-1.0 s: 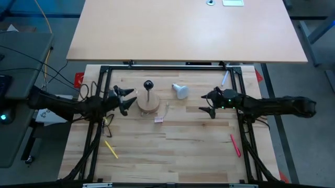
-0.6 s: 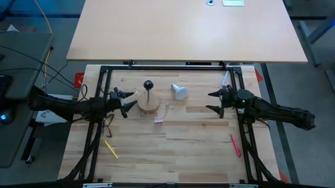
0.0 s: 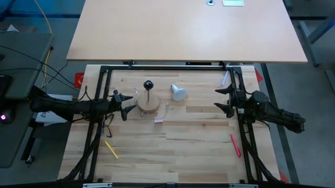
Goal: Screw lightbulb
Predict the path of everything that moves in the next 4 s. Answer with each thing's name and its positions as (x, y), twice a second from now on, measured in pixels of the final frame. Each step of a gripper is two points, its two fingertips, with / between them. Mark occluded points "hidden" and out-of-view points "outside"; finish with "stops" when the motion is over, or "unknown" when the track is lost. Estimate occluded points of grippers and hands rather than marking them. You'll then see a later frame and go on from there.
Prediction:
robot's left gripper: (133, 98)/(136, 105) (133, 98)/(136, 105) (133, 97)/(136, 105) (128, 91)/(130, 98) (132, 105)/(131, 114) stops
robot's right gripper: (214, 102)/(215, 90) (210, 110)/(210, 98) stops

